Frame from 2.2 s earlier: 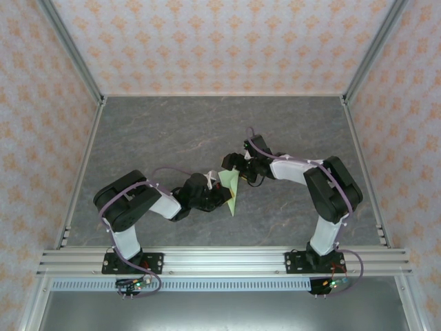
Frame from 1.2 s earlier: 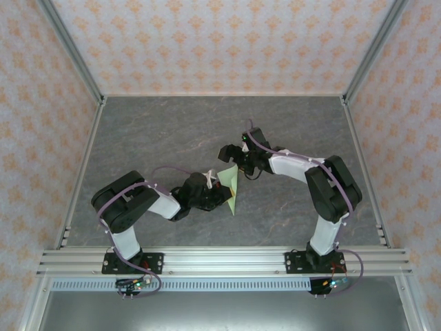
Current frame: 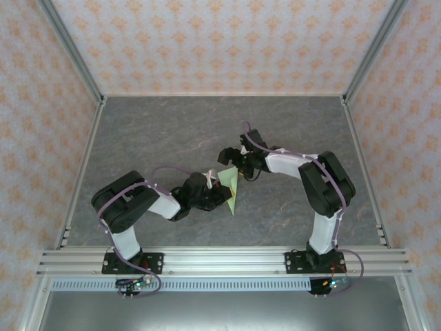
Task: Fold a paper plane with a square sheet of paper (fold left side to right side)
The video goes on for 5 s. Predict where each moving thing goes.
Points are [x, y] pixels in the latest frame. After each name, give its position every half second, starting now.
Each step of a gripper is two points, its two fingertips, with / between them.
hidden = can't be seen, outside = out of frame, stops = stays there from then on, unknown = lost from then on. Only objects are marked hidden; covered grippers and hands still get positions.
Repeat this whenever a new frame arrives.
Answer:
robot's right gripper: [220, 162]/[237, 171] [219, 161]/[236, 170] [219, 161]/[236, 170] [218, 162]/[235, 170] [217, 163]/[236, 170] [217, 163]/[236, 170] [217, 163]/[235, 170] [217, 163]/[235, 170] [217, 158]/[236, 165] [226, 172]/[231, 174] [223, 179]/[227, 181]

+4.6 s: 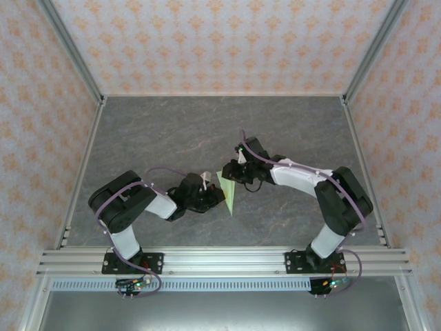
robot's left gripper: [226, 197]/[226, 197] [226, 197]/[226, 197] [226, 197]/[226, 197] [226, 197]/[227, 197] [227, 197]/[227, 197] [224, 194]/[224, 193] [229, 198]/[229, 197] [229, 204]/[230, 203] stops
robot's right gripper: [223, 175]/[228, 177] [223, 181]/[227, 182] [226, 183]/[230, 184] [228, 184]/[232, 185] stops

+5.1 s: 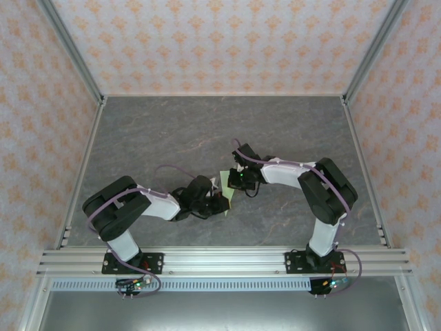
robot's right gripper: [231, 186]/[232, 186] [231, 186]/[233, 186] [233, 183]/[234, 183] [232, 180]/[233, 181] [232, 177]/[234, 177] [232, 175]/[234, 175] [232, 166]/[237, 168] [237, 157]/[242, 160] [240, 171]/[240, 172] [227, 185]/[227, 185] [228, 191]/[229, 191]

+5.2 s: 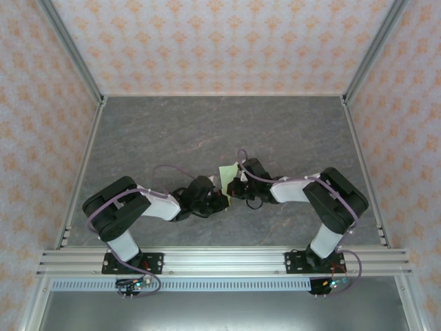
robot's right gripper: [228, 190]/[229, 190] [232, 178]/[233, 178] [239, 163]/[240, 163] [230, 177]/[231, 178] [236, 167]/[237, 168] [244, 155]/[245, 155] [228, 178]/[228, 178] stops

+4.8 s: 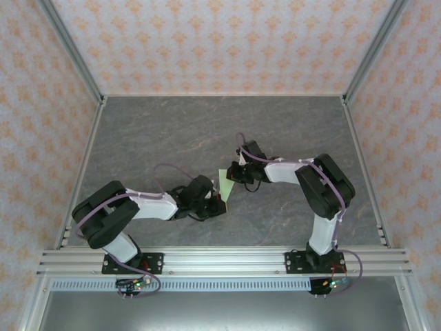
green paper plane: [226, 184] [226, 184] [226, 184] [226, 184] [226, 184] [226, 184] [227, 183] [227, 183] [225, 184] [231, 189] [236, 191]
robot's left gripper: [226, 211]/[226, 211] [225, 212]/[225, 212] [227, 202]/[227, 202] [226, 207]/[226, 207] [222, 211]/[223, 211] [217, 217]/[218, 216] [196, 187]/[205, 187] [176, 177]/[197, 175] [170, 178]/[193, 176] [177, 178]/[200, 179] [181, 177]/[203, 180]
robot's right gripper: [228, 177]/[229, 177] [228, 177]/[229, 177] [229, 177]/[229, 177] [229, 177]/[229, 177] [229, 177]/[230, 177] [227, 176]/[230, 177] [231, 162]/[245, 165] [223, 186]/[239, 187] [229, 182]/[229, 182] [239, 193]/[243, 193] [237, 186]/[247, 186]

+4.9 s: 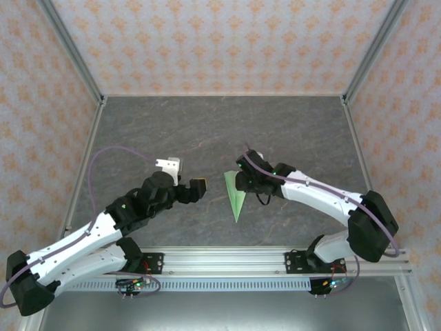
green paper plane: [236, 191] [236, 192] [232, 179] [229, 167] [230, 164] stops
robot's left gripper: [181, 177]/[203, 180] [179, 175]/[201, 179] [178, 175]/[200, 179] [177, 176]/[199, 180] [174, 178]/[196, 181] [173, 179]/[196, 182] [170, 180]/[193, 182] [147, 169]/[173, 166] [114, 165]/[140, 156] [126, 161]/[151, 157] [129, 158]/[154, 155]
robot's right gripper: [241, 182]/[251, 182] [232, 196]/[242, 196] [234, 201]/[239, 201] [229, 172]/[230, 172] [229, 172]/[230, 172] [228, 172]/[230, 172] [228, 173]/[233, 173] [235, 157]/[249, 156] [305, 162]/[331, 169] [302, 159]/[326, 166] [299, 152]/[322, 158]

